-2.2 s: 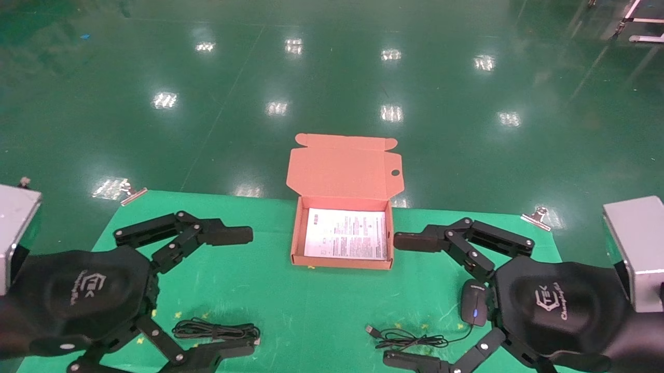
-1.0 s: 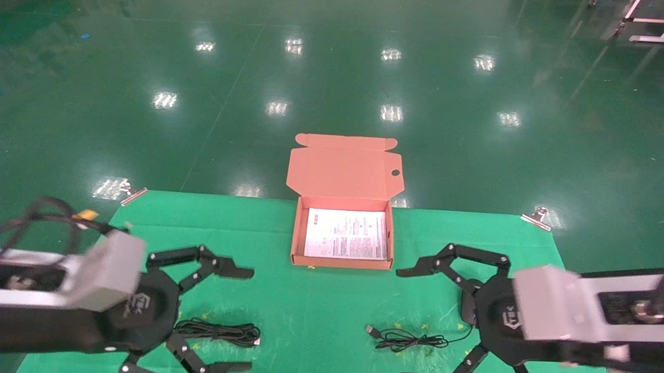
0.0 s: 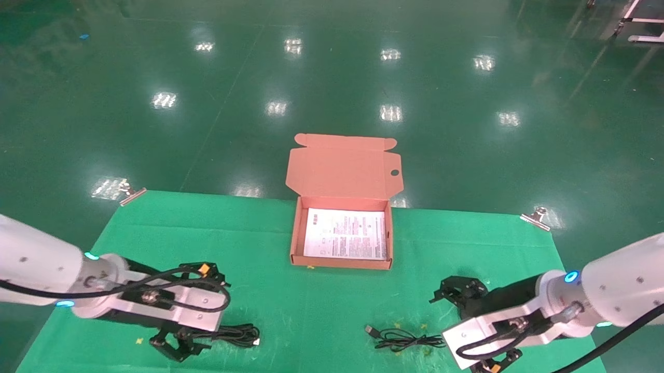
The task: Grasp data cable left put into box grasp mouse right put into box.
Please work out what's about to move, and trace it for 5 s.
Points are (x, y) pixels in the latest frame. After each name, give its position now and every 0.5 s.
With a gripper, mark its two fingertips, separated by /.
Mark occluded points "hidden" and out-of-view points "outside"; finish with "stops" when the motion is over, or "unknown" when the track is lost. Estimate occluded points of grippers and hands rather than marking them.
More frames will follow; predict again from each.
black coiled data cable: (216, 332) (216, 332) (216, 332) (216, 332) (216, 332) (216, 332) (217, 331) (218, 300) (234, 219) (262, 144) (268, 120)
black wired mouse: (474, 303) (474, 303) (474, 303) (474, 303) (474, 303) (474, 303) (474, 303) (477, 288) (446, 218) (374, 138) (355, 130)
robot's left gripper: (207, 350)/(225, 302) (210, 353)/(221, 308) (214, 353)/(220, 311) (214, 354)/(219, 313) (216, 352)/(220, 314) (219, 345)/(221, 321) (221, 337)/(222, 329) (220, 289)/(220, 283) (239, 201)/(239, 196) (262, 157)/(262, 151) (263, 125)/(262, 119)
robot's right gripper: (464, 362)/(438, 315) outside/(438, 328) (442, 371)/(425, 327) (440, 365)/(424, 323) (441, 362)/(425, 323) (435, 356)/(425, 331) (430, 347)/(427, 339) (440, 277)/(440, 274) (422, 151)/(422, 148) (369, 82)/(369, 79) (344, 55)/(345, 52)

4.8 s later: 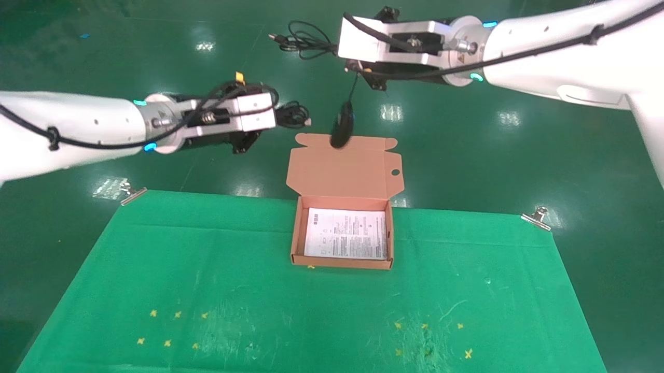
black coiled data cable: (271, 117) (264, 123) (242, 167) (216, 191) (204, 200) (207, 201) (209, 202) (260, 205) (311, 208) (331, 215) (344, 221)
black wired mouse: (342, 125) (374, 137) (343, 168) (332, 206) (318, 221) (321, 233) (324, 245) stops
robot's left gripper: (264, 134)/(263, 128) (258, 134)/(257, 128) (236, 175)/(235, 170) (206, 203)/(205, 197) (195, 209)/(195, 204) (195, 209)/(195, 204) (199, 211)/(198, 206) (253, 214)/(252, 209) (314, 214)/(313, 209) (340, 225)/(339, 221) (341, 231)/(341, 224)
robot's right gripper: (350, 61)/(350, 57) (344, 72)/(345, 68) (330, 122)/(330, 119) (314, 159)/(314, 156) (301, 189)/(302, 186) (330, 213)/(331, 211) (345, 221)/(346, 218) (373, 214)/(377, 202) (437, 205)/(448, 177) (457, 206)/(472, 169) (460, 206)/(475, 168)

